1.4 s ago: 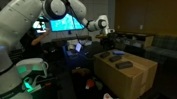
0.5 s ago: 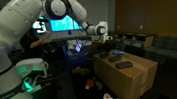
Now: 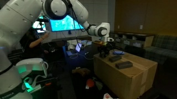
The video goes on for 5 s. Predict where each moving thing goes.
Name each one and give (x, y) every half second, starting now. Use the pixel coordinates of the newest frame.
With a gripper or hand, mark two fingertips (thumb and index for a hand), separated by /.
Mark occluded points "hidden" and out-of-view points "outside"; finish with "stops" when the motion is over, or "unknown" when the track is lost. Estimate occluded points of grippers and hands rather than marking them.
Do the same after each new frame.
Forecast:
dark grey block: (105, 55) (103, 57) (101, 59) (99, 60) hidden hidden hidden hidden (93, 98) stops
hand on the left: (47, 33)/(49, 34) (40, 34)/(42, 36) (34, 36)/(36, 37) (28, 39)/(30, 40) (30, 46)/(32, 48) (31, 53)/(33, 54) (30, 50)/(33, 50) (29, 46)/(32, 47) (31, 49)/(34, 50) (32, 53)/(35, 54) (31, 56)/(34, 56)
gripper: (105, 57)/(101, 56) (104, 56)/(100, 55) (102, 55)/(97, 53) (99, 67)/(94, 65) (94, 87)/(90, 83) outside/(86, 97) outside/(87, 97) outside/(96, 94) outside/(106, 92) outside/(110, 95) outside

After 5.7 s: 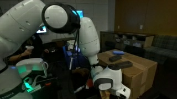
white plastic bag with red print: hidden (116, 98) (115, 83) (112, 63) (105, 45) (102, 45) (102, 51) (103, 53) stops
hand on the left: (29, 49)/(32, 50) (27, 39)/(29, 40) (32, 30)/(34, 31) (39, 24)/(41, 25) (47, 25)/(48, 26) (50, 30)/(52, 31) (50, 32)/(52, 33) (48, 31)/(50, 32) (47, 27)/(49, 28) (51, 26)/(53, 27) (55, 28)/(57, 29)
gripper: outside outside (112, 91)/(112, 90) (111, 63)/(110, 62) (104, 46)/(103, 46) (102, 46)/(101, 46) (102, 52)/(101, 52) (103, 55)/(102, 55) (106, 53)/(101, 53) (110, 46)/(102, 47) (114, 44)/(107, 44)

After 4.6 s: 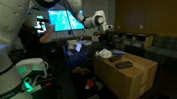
hand on the left: (52, 26)/(54, 26) (56, 29)/(58, 30) (59, 33)/(61, 34) (59, 38)/(61, 38) (58, 39)/(60, 40) (57, 39)/(59, 39) (56, 38)/(58, 38) outside outside (49, 31)/(52, 31) (52, 32)/(54, 33)
gripper: (111, 45)/(103, 46) (115, 45)/(108, 44) (119, 48)/(112, 46) (122, 51)/(116, 49) (122, 54)/(116, 52) (122, 54)/(116, 52) (120, 53)/(117, 52) (119, 50)/(117, 49) (118, 45)/(118, 45) (119, 48)/(118, 48) (117, 52)/(112, 52)

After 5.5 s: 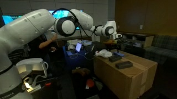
small blue cloth: (119, 54) (120, 54) (120, 54) (120, 54) (122, 55) (123, 55) (123, 53) (124, 51) (126, 49) (125, 51) (121, 62)
hand on the left: (55, 34)/(57, 35) (56, 35)/(58, 36) (57, 37)/(59, 37) (59, 39)/(61, 40) (58, 39)/(60, 40) (56, 37)/(58, 38) outside outside outside outside outside
hand on the right: (55, 48)/(55, 50) (55, 48)/(56, 50) (56, 48)/(56, 50) (56, 48)/(56, 50) (56, 48)/(56, 50) (56, 48)/(56, 50) (56, 48)/(56, 50) (56, 48)/(56, 50) (55, 49)/(55, 51) (52, 50)/(52, 52) (50, 50)/(50, 52)
gripper: (118, 53)/(111, 52) (119, 54)/(112, 53) (122, 52)/(114, 51) (122, 54)/(114, 53) (123, 55)/(117, 55) (122, 55)/(118, 55) (119, 53)/(118, 53) (120, 50)/(119, 50) (123, 46)/(122, 46) (122, 48)/(121, 48) (118, 54)/(117, 54)

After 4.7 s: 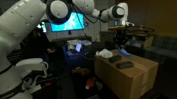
small blue cloth: (124, 52) (119, 67) (114, 81) (110, 91) hidden hidden hidden hidden hidden hidden hidden
hand on the left: outside outside outside outside outside (29, 47)/(31, 49) (27, 47)/(30, 48) (22, 48)/(25, 49) (19, 51)/(21, 52) (18, 56)/(20, 57) (18, 54)/(21, 56)
hand on the right: (51, 50)/(51, 52) (49, 50)/(49, 53) (48, 51)/(47, 53) (47, 51)/(46, 54) (47, 51)/(46, 53) (47, 51)/(46, 53) (47, 51)/(46, 53) (47, 51)/(46, 54) (46, 52)/(45, 54) (44, 52)/(44, 55) (44, 53)/(44, 55)
gripper: (121, 49)/(120, 49) (116, 57)/(115, 57) (114, 71)/(113, 70) (107, 92)/(107, 91) outside outside (105, 97)/(104, 94) outside/(107, 93) outside outside outside

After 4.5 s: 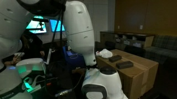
crumpled white towel: hidden hidden hidden hidden hidden (136, 93) (134, 80) (132, 61) (129, 48) (128, 50) (127, 52)
hand on the left: (18, 56)/(20, 57) (18, 54)/(21, 56) (19, 53)/(22, 54) (20, 50)/(22, 51) (21, 42)/(23, 43) (22, 34)/(24, 34) (31, 30)/(34, 30) (45, 28)/(47, 28) (54, 26)/(57, 27) (53, 27)/(55, 28) (51, 28)/(53, 28)
hand on the right: (44, 53)/(44, 55) (44, 53)/(44, 55) (44, 53)/(44, 55) (45, 52)/(45, 55) (47, 52)/(47, 54) (49, 51)/(49, 53) (51, 50)/(51, 52) (52, 50)/(53, 52) (54, 50)/(54, 52) stops
gripper: outside outside outside outside outside outside (135, 73)/(134, 72) (128, 51)/(128, 51) (128, 48)/(126, 48) (127, 48)/(126, 48) (125, 50)/(122, 50)

